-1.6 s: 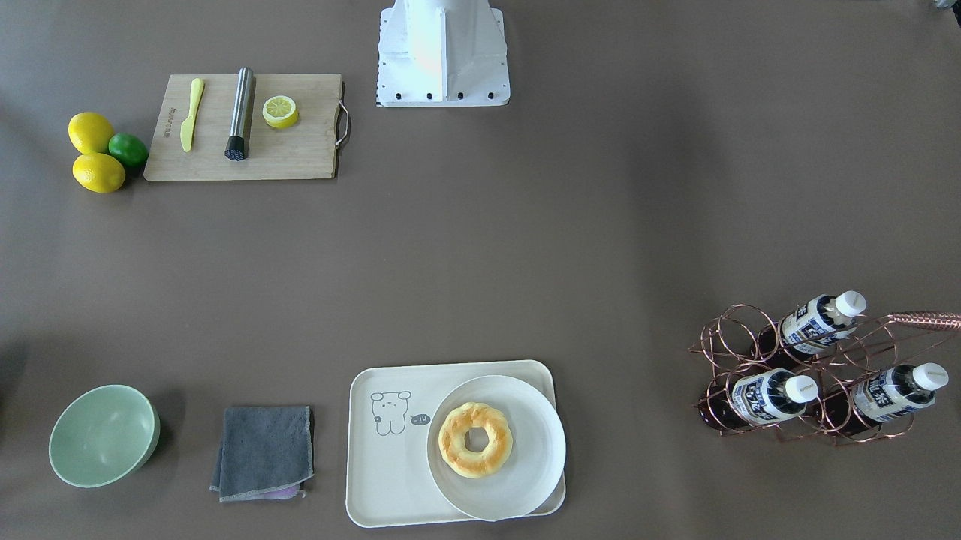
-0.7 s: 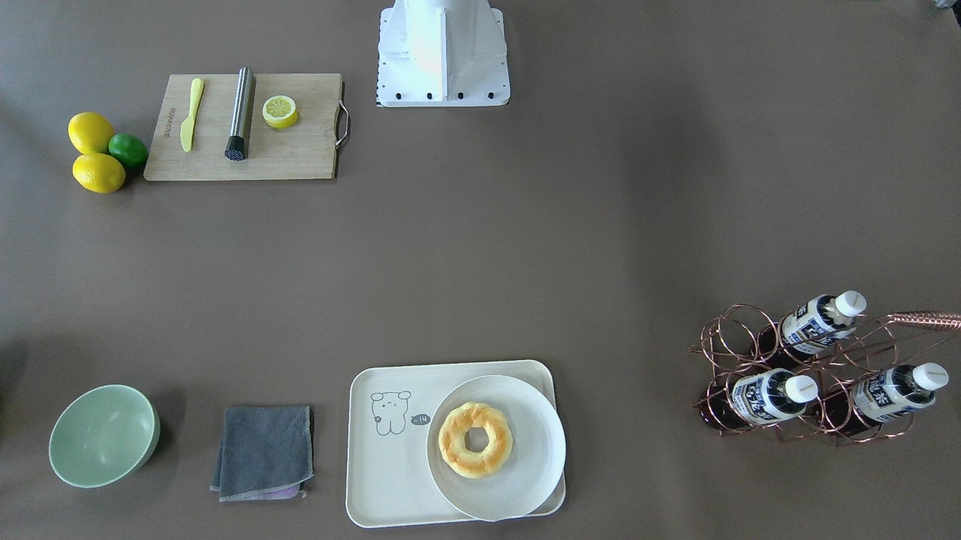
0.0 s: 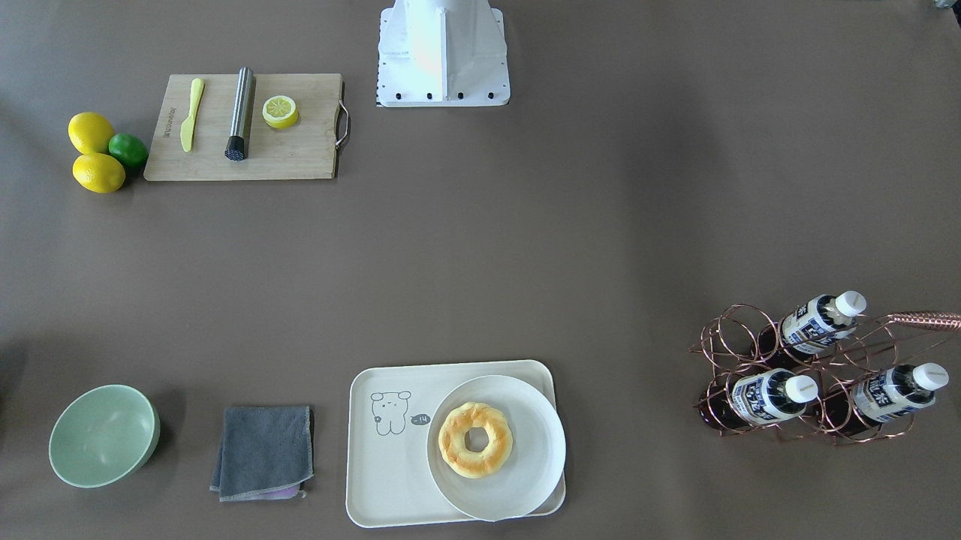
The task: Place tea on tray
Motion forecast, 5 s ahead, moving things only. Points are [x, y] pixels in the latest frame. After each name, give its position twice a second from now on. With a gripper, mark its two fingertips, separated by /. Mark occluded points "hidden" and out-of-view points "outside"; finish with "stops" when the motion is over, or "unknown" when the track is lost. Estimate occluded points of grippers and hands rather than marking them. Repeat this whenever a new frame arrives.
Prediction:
robot's left gripper: outside outside outside outside outside/[933, 258] [920, 298]/[851, 289] [895, 309]/[833, 300] [883, 314]/[825, 305] [882, 318]/[831, 310] [877, 316]/[829, 309] [863, 315]/[826, 309]

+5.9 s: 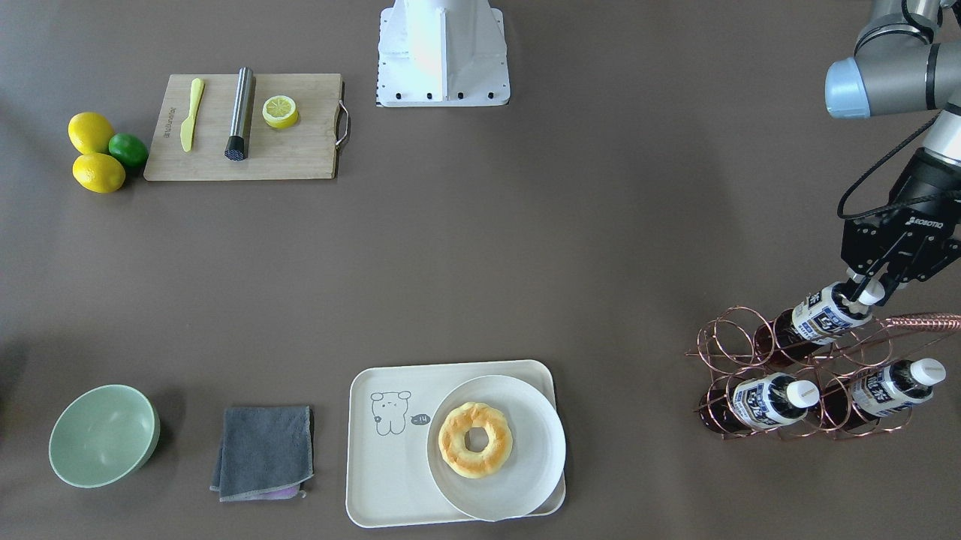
tea bottle with white cap: [817, 321] [842, 291] [806, 269] [687, 259] [580, 249] [500, 240] [455, 236] stops
robot's left gripper: [872, 303]/[848, 299] [909, 266]/[881, 261] [924, 238]/[895, 231] [776, 230]/[748, 219] [594, 221]/[571, 208] [487, 207]/[468, 196] [454, 206]/[436, 196] [450, 205]/[433, 194] [459, 207]/[429, 189] [487, 208]/[435, 178] [642, 210]/[579, 182]

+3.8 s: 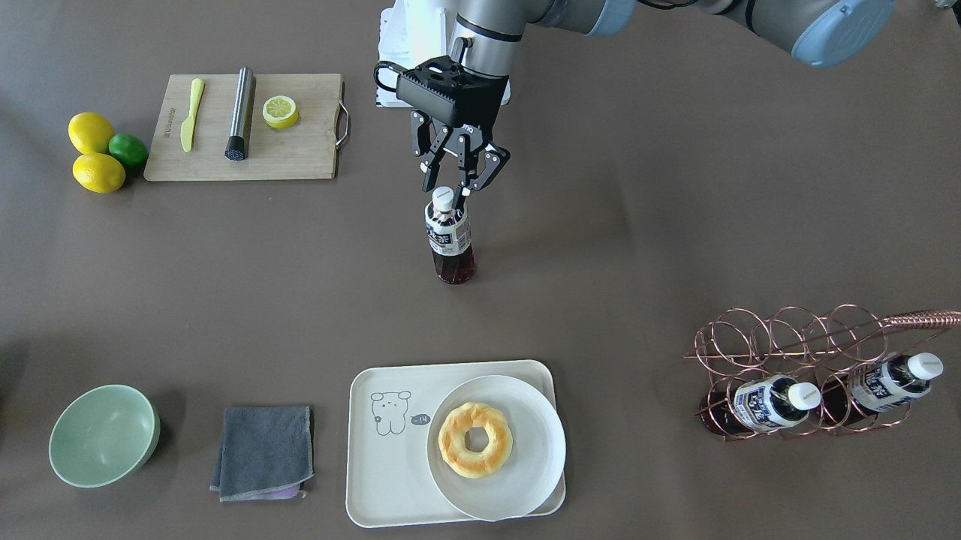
robot's left gripper: [453, 206]/[434, 194] [471, 206]/[424, 178] [578, 212]/[517, 181] [745, 209]/[681, 189] outside/[891, 199] outside outside stops
robot's right gripper: outside outside outside outside outside outside outside outside [128, 210]/[62, 235] [362, 195]/[298, 208] [474, 175]/[409, 180]

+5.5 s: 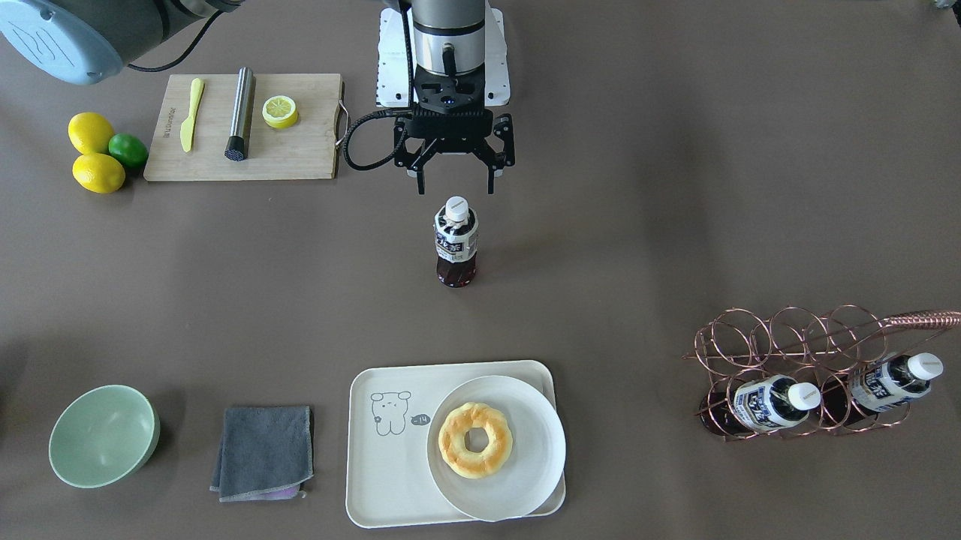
tea bottle with white cap: [456, 243] [456, 243] [456, 243] [451, 253] [444, 264] [413, 335] [380, 408] [374, 420] [368, 432] stops
robot's right gripper: [488, 193]/[426, 194] [486, 205]/[426, 206] [487, 218]/[434, 220] [481, 220]/[439, 221] [463, 236]/[440, 237] [424, 301]/[396, 302] [382, 412]/[352, 412] [363, 440]/[334, 439] [375, 439]/[346, 437] stops

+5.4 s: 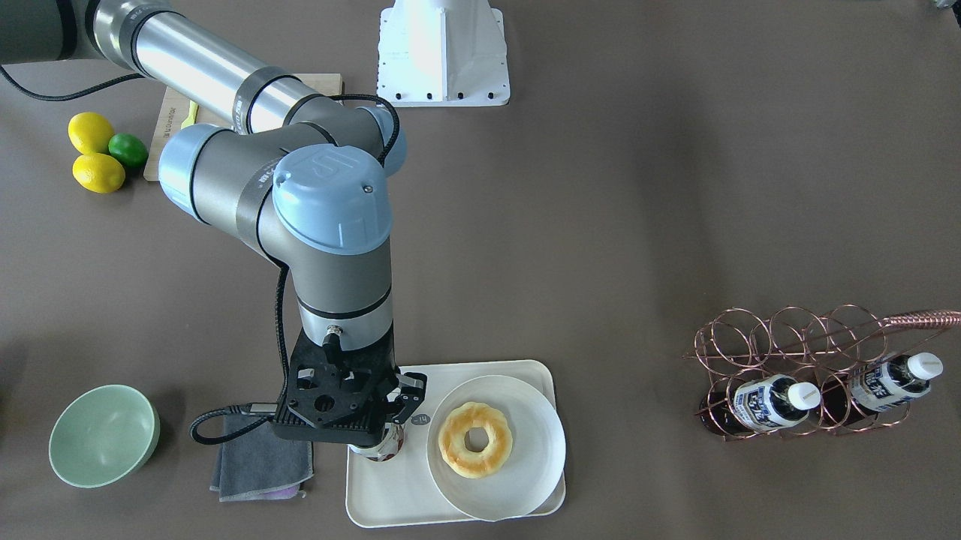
robot's right gripper: [381, 437]/[354, 436] [397, 436]/[346, 435] [400, 428]/[319, 426] [272, 365]/[193, 367] [97, 296]/[17, 304] outside outside outside stops

